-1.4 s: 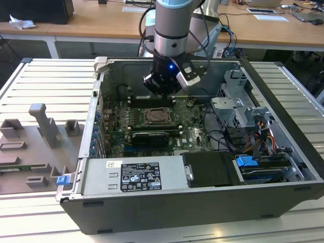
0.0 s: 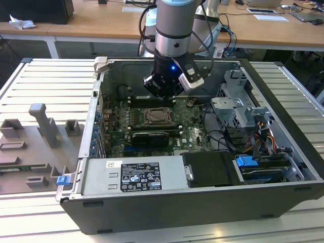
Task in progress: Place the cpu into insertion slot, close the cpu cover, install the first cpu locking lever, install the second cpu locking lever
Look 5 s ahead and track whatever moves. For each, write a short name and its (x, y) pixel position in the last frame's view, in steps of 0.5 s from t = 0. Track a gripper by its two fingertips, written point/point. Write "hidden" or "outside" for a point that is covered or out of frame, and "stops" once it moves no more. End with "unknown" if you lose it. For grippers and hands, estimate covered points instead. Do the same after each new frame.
gripper: (165, 106)/(165, 106) (166, 106)/(165, 106) (166, 108)/(166, 108) (166, 117)/(166, 117) (164, 117)/(164, 117) (158, 117)/(158, 117) (153, 119)/(153, 119) (152, 121)/(151, 121) (151, 122)/(150, 122) (148, 122)/(147, 122) (147, 125)/(146, 125)

